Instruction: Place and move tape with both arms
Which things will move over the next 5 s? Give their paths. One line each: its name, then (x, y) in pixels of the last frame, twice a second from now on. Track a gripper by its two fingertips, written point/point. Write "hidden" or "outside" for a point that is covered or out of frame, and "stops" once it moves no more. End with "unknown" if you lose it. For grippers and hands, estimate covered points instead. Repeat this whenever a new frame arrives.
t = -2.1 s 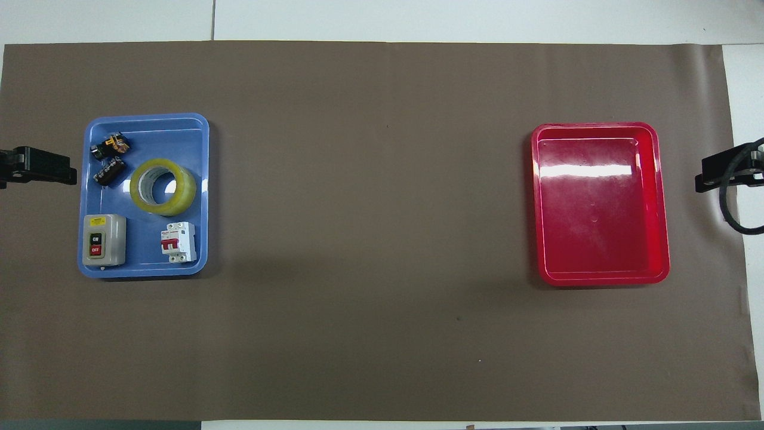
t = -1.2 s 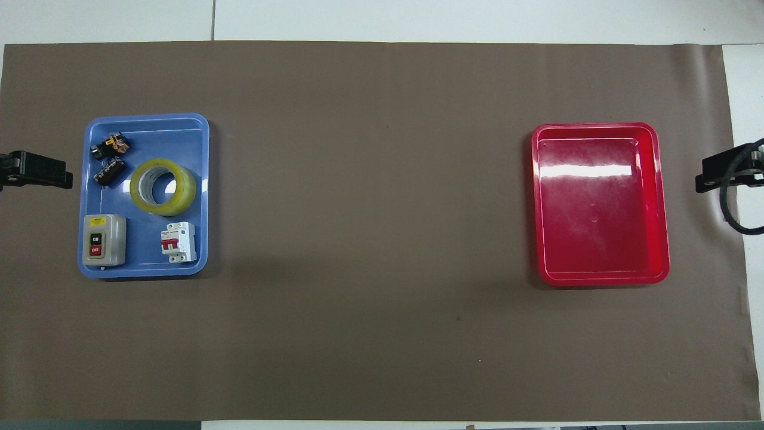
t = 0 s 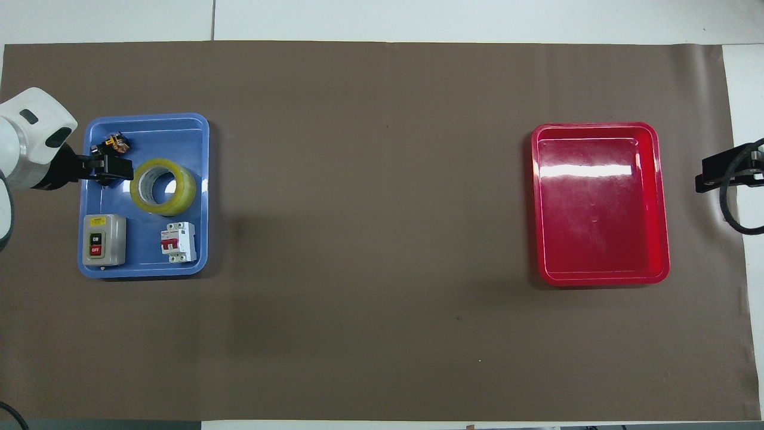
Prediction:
yellow tape roll: (162, 186) (162, 186) (162, 186) (161, 186) (172, 180) (247, 178) (354, 205) (387, 217) (387, 216) (381, 209) (380, 207)
robot's left gripper: (126, 172)/(74, 174) (142, 172)/(96, 175) (152, 182)/(111, 185) (147, 189)/(135, 190) (136, 181)/(126, 182) (241, 179)/(230, 181) (338, 206)/(328, 209) (370, 219)/(360, 221) (373, 210)/(346, 217) (317, 163)/(273, 177) (221, 148)/(170, 158)
robot's right gripper: outside/(705, 181) outside/(705, 181) outside/(705, 181) outside/(705, 182) outside/(705, 182) outside/(705, 182) outside/(705, 182) outside/(706, 182) outside/(703, 182) (705, 179)/(633, 181) (535, 178)/(474, 176)

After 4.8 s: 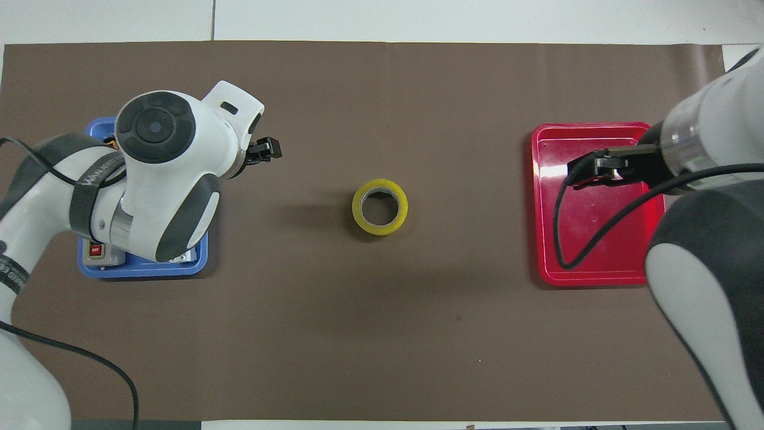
yellow tape roll: (380, 207) (380, 207) (380, 207) (380, 207) (380, 207) (381, 209) (392, 199) (465, 167) (557, 164) (604, 188) (606, 199)
robot's left gripper: (264, 153)/(215, 165) (180, 148)/(127, 158) (107, 160)/(47, 170) (74, 163)/(13, 175) (70, 172)/(9, 182) (72, 178)/(11, 185) stops
robot's right gripper: (636, 177)/(567, 178) (472, 176)/(419, 173) (420, 198)/(376, 199) (426, 205)/(384, 209) (423, 206)/(385, 209) (413, 208)/(398, 209) (415, 209)/(405, 210) (492, 161)/(480, 160) (615, 159)/(603, 160) (634, 186)/(623, 187) (633, 198)/(623, 199)

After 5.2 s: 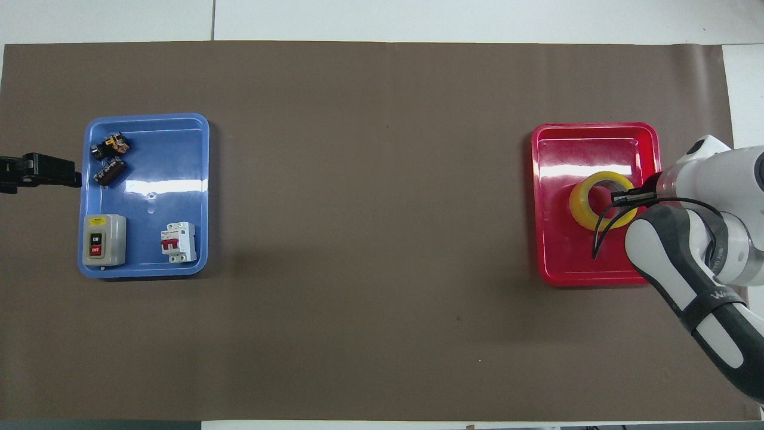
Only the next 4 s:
robot's right gripper: (630, 197)/(620, 199) (625, 202)/(615, 203) (639, 198)/(610, 201) (678, 163)/(627, 164) (730, 167)/(665, 162) outside/(724, 175) outside/(709, 171) outside/(696, 171) outside/(698, 169)

